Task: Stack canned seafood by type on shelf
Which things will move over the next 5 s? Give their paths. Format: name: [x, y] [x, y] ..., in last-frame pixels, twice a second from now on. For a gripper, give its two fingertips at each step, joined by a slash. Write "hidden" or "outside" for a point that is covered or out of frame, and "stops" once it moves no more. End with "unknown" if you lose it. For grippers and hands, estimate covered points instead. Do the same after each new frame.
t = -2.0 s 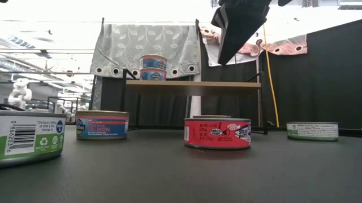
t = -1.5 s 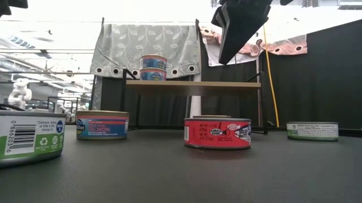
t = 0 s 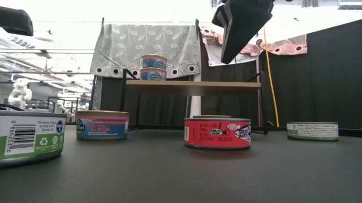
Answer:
blue and pink salmon can: hidden hidden hidden hidden hidden hidden hidden [154, 23] [156, 32] [156, 38] [155, 43]
left gripper: outside outside outside outside outside outside outside [145, 27]/[152, 15] [148, 36]/[154, 25] [147, 42]/[154, 31] [147, 47]/[154, 37]
right gripper: [221, 62]/[227, 64] [222, 52]/[227, 54] [222, 42]/[227, 44] outside outside outside outside outside outside outside outside

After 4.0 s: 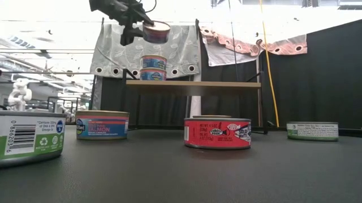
blue and pink salmon can: [156, 32] [156, 38] [155, 43] [155, 47] stops
left gripper: [148, 36]/[154, 25] [147, 42]/[154, 31] [147, 47]/[154, 37] [145, 50]/[153, 39] [142, 47]/[148, 35] [140, 46]/[146, 33] outside [79, 7]/[82, 7] [97, 10]/[100, 10] [99, 8]/[101, 9] [100, 7]/[102, 7]
right gripper: outside outside outside outside outside outside [224, 26]/[228, 29] [216, 93]/[220, 95] [226, 112]/[230, 113] [231, 115]/[235, 116] [236, 118]/[240, 119]

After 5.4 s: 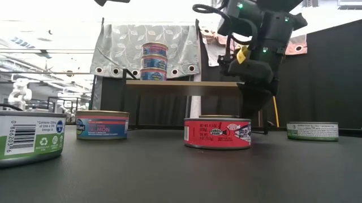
blue and pink salmon can: [219, 128] [223, 128] [226, 128] [230, 129] [231, 129] [231, 129] [231, 129] [246, 117] [253, 116] [249, 116] [248, 116]
right gripper: [240, 120]/[244, 122] [239, 119]/[243, 121] [238, 118]/[242, 120] [241, 116]/[245, 118] [247, 111]/[250, 113] [250, 111]/[254, 112] [250, 114]/[254, 116] [264, 126]/[268, 128] [278, 134]/[284, 136] [248, 84]/[258, 84] [236, 76]/[266, 74]

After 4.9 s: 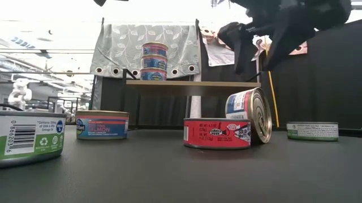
blue and pink salmon can: [248, 116] [248, 116] [248, 116] [251, 113] [234, 52] hidden hidden hidden hidden hidden hidden
right gripper: [238, 74]/[266, 70] [230, 85]/[266, 86] [239, 111]/[268, 112] [241, 105]/[262, 106] [227, 39]/[236, 41] outside outside outside outside outside outside

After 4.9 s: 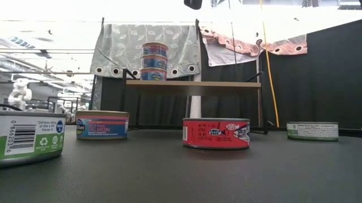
blue and pink salmon can: hidden hidden hidden [153, 16] [155, 33] stops
left gripper: outside outside outside [149, 21]/[148, 6] [149, 39]/[149, 24] [149, 41]/[149, 25] [149, 41]/[152, 24] [148, 42]/[154, 26] [149, 41]/[155, 25] stops

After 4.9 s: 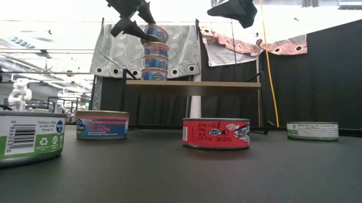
blue and pink salmon can: [102, 125] [102, 125] [102, 125] [102, 125] [102, 125] [102, 125] [102, 125] [102, 125] [102, 125] [98, 123] [88, 119]
left gripper: [150, 39]/[155, 24] [148, 36]/[154, 22] [146, 33]/[154, 22] [149, 35]/[156, 24] [152, 37]/[158, 26] [140, 12]/[145, 7] [98, 8]/[102, 8] [79, 42]/[84, 42] [80, 87]/[86, 86] [74, 109]/[80, 107] [61, 118]/[68, 116]
right gripper: [207, 11]/[209, 15] [207, 11]/[209, 15] [207, 11]/[209, 15] [207, 11]/[209, 15] [207, 11]/[209, 15] [207, 12]/[209, 15] [211, 10]/[213, 14] [212, 16]/[215, 19] [213, 22]/[215, 26] [214, 23]/[216, 28] [214, 24]/[217, 29]

